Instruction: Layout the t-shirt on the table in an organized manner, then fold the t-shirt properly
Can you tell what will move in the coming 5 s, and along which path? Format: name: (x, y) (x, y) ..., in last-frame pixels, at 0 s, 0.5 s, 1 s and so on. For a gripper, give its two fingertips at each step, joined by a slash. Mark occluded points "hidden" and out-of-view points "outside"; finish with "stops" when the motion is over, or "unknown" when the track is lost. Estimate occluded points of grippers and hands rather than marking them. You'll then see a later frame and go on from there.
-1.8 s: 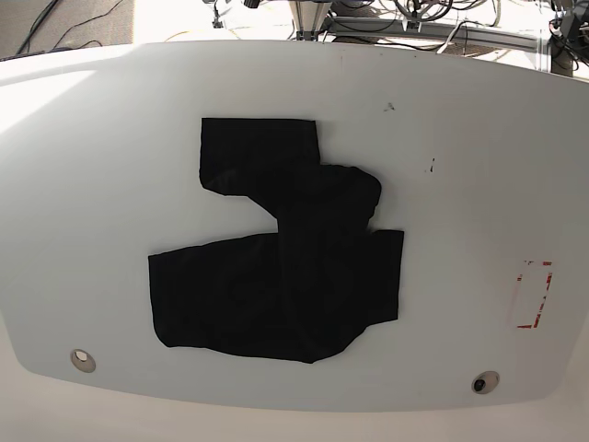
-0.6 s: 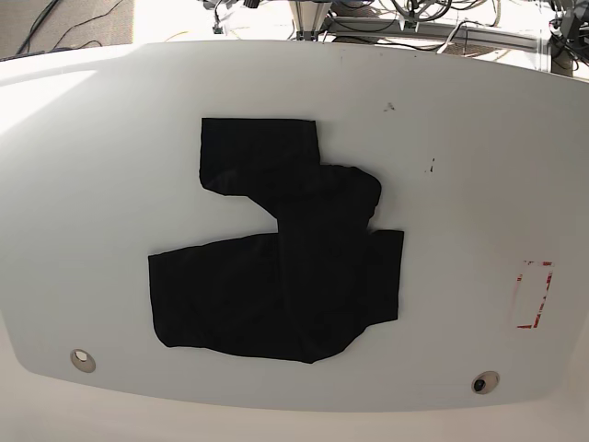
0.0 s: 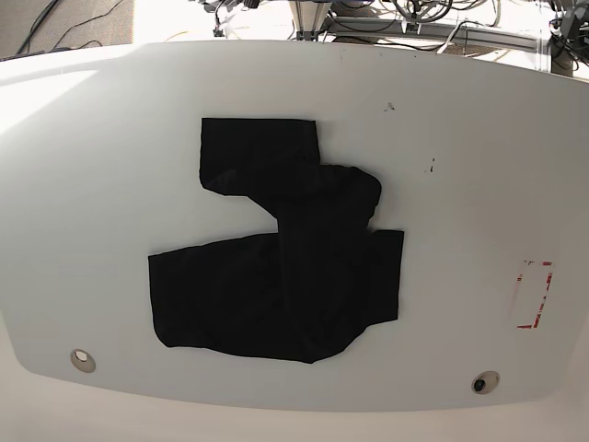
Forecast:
robot's left gripper: (413, 6)/(395, 3) (419, 3)/(401, 0) outside outside (450, 4)/outside (488, 52)/(464, 48) (498, 95)/(474, 91) (498, 142)/(474, 139) (509, 156)/(467, 152) stops
robot's right gripper: (244, 7)/(232, 7) (240, 1)/(228, 1) (234, 0)/(221, 1) outside (212, 2)/(196, 5) (207, 13)/(190, 16) (207, 60)/(190, 63) (204, 113)/(187, 116) (213, 142)/(176, 148) (214, 177)/(178, 185) (227, 172)/(195, 181)

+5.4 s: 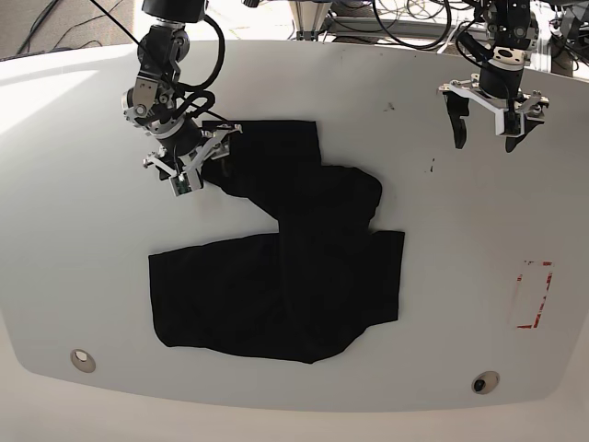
black t-shirt: (283, 251) (281, 248) (279, 246) (277, 244) (276, 242) (273, 241) (272, 241) (270, 251) (269, 262) (263, 297) (257, 356)
robot's left gripper: (508, 155)/(464, 152) (519, 182)/(474, 181) (480, 246)/(438, 249) (431, 244)/(394, 247) (406, 242)/(370, 243) (381, 251)/(346, 251) (359, 244)/(355, 244) (377, 261)/(376, 261) (413, 315)/(412, 315) (435, 396)/(433, 396) outside
robot's right gripper: (231, 176)/(204, 184) (216, 173)/(215, 173) (209, 162)/(208, 163) (208, 159)/(206, 159) (204, 159)/(202, 160) (203, 159)/(201, 159) (203, 158)/(201, 158) (202, 172)/(200, 172) (155, 219)/(154, 219) (102, 295)/(100, 295) (51, 387)/(49, 387)

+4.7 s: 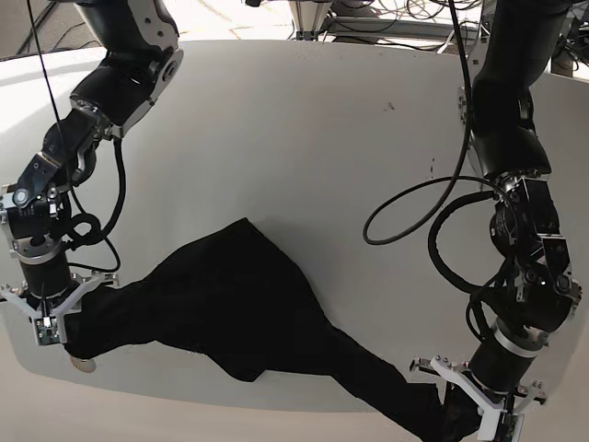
black t-shirt: (260, 317) (256, 382) (280, 371) (303, 359) (313, 334) (267, 251) (266, 228) (265, 205) stops
robot's left gripper: (448, 439)/(446, 439) outside outside outside outside (442, 322)/(441, 321) (410, 226)/(409, 226) (404, 175)/(404, 174) (394, 228)/(394, 228) (407, 226)/(406, 226) (406, 211)/(405, 211)
robot's right gripper: (77, 333)/(75, 333) (48, 418)/(46, 418) outside outside (40, 327)/(38, 327) (58, 231)/(56, 231) (62, 221)/(60, 221) (54, 175)/(53, 176) (79, 212)/(77, 212) (101, 218)/(99, 218) (124, 201)/(74, 209)

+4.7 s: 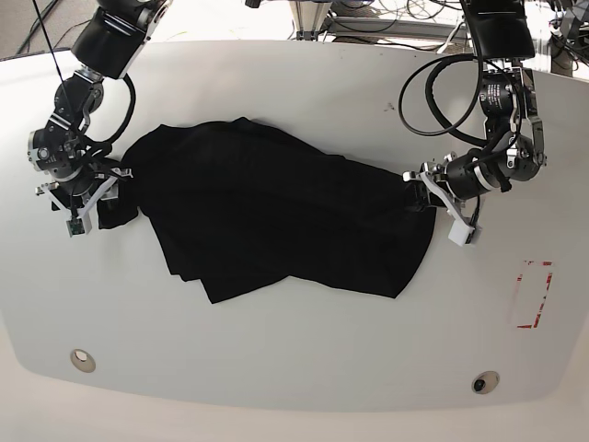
black t-shirt: (262, 208) (261, 206) (260, 204) (260, 202) (260, 202) (260, 202) (260, 202) (259, 199) (253, 191) (245, 180) (239, 174)
robot's left gripper: (406, 215)/(405, 215) (406, 210)/(404, 210) (422, 211)/(385, 205) (423, 224)/(385, 215) (446, 237)/(409, 229) (469, 250)/(430, 244) (468, 249)/(429, 243) (472, 249)/(433, 243) (482, 235)/(439, 229) (460, 208)/(419, 203) (414, 168)/(377, 163)
robot's right gripper: (111, 210)/(87, 213) (140, 198)/(87, 207) (158, 166)/(104, 174) (230, 123)/(177, 140) (259, 106)/(208, 128) (268, 104)/(225, 127) (274, 108)/(232, 129) (260, 115)/(246, 122) (212, 100)/(210, 101) (152, 104)/(150, 105) (152, 109)/(149, 110)

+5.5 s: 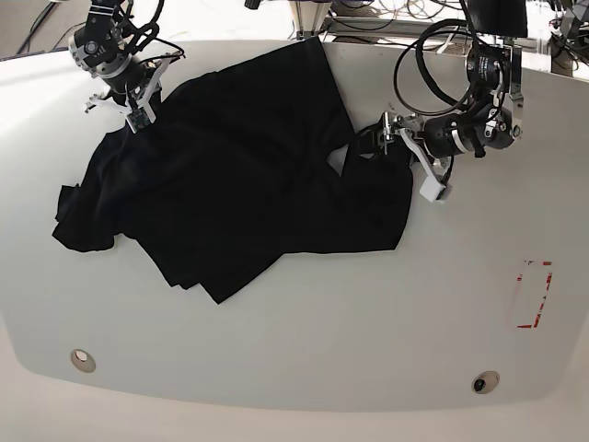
black t-shirt: (239, 174) (239, 174) (239, 192) (239, 210) (243, 213) (247, 212) stops
robot's left gripper: (395, 163)/(363, 158) (372, 148)/(361, 146) (415, 184)/(415, 184) (465, 261)/(464, 261) (489, 255)/(488, 255) (479, 231)/(478, 231) (470, 219)/(469, 219) stops
robot's right gripper: (156, 111)/(154, 112) (156, 111)/(154, 112) (154, 132)/(152, 133) (125, 174)/(123, 175) (109, 190)/(106, 191) (151, 184)/(101, 202) (182, 154)/(137, 160) (194, 139)/(156, 135) (209, 154)/(176, 148) (237, 161)/(207, 159) (220, 154)/(219, 154)

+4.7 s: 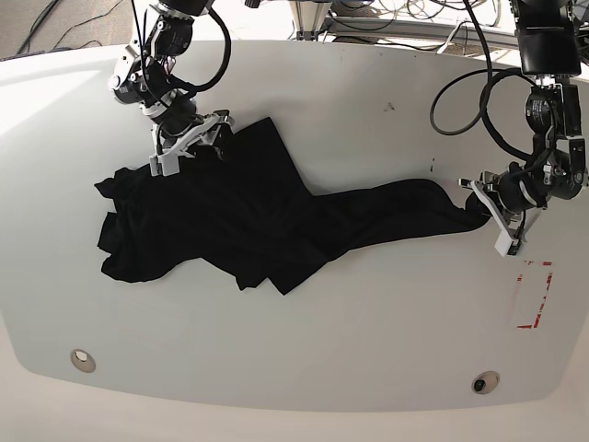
black t-shirt: (251, 211) (250, 210) (245, 208) (239, 199) (234, 193) (234, 193) (235, 195) (242, 206) (249, 216) (253, 253) (261, 336)
robot's left gripper: (470, 221)/(469, 221) (469, 221)/(469, 221) (470, 223)/(469, 223) (470, 223)/(469, 223) (470, 223)/(469, 223) (470, 223)/(469, 223) (469, 223)/(469, 223) (472, 236)/(471, 236) (475, 299)/(474, 299) (499, 375)/(498, 374) outside
robot's right gripper: (234, 158)/(212, 157) (213, 153)/(212, 153) (184, 142)/(183, 142) (162, 117)/(158, 118) (191, 106)/(149, 107) (199, 127)/(158, 127) (192, 136)/(186, 136) (180, 132)/(179, 132) (130, 156)/(129, 156) (76, 236)/(75, 236) (39, 344)/(38, 344)

